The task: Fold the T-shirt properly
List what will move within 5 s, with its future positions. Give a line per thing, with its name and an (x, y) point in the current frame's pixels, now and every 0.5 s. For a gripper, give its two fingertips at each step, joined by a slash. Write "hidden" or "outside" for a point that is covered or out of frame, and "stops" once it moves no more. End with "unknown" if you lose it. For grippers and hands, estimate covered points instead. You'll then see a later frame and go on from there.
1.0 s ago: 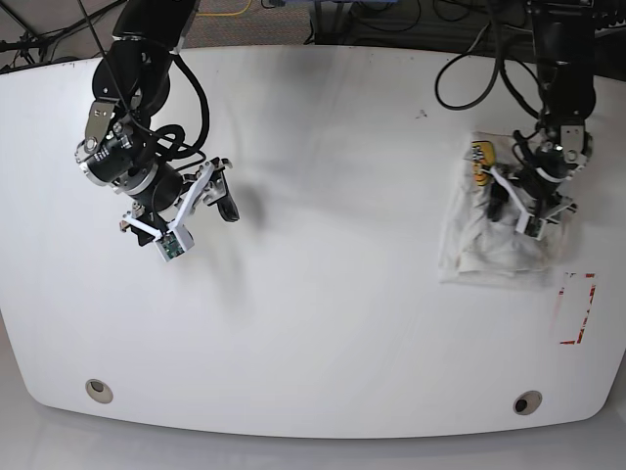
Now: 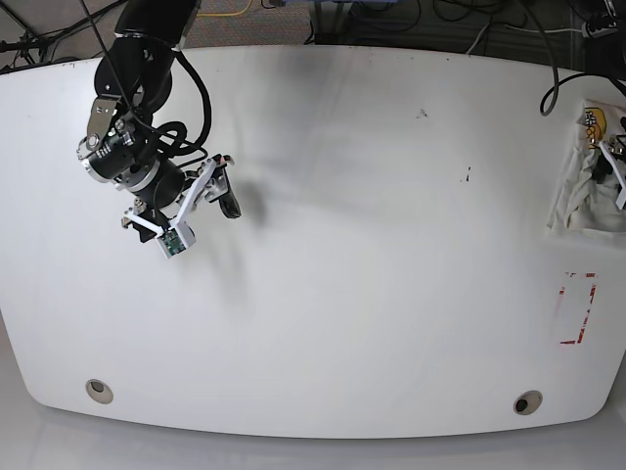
white T-shirt with yellow print: (605, 171) (620, 159) stops
robot's left gripper: (621, 191)/(600, 180) outside (600, 258)/(574, 244) (562, 261)/(531, 254) (520, 183)/(488, 176) (499, 92)/(469, 85) (496, 33)/(466, 25) outside outside outside outside
robot's right gripper: (234, 221)/(195, 240) (251, 216)/(212, 239) (250, 221)/(210, 244) (244, 186)/(205, 204) (242, 131)/(204, 146) (238, 77)/(200, 89) (246, 33)/(209, 41) outside/(220, 4) outside outside (272, 3)/(242, 3)

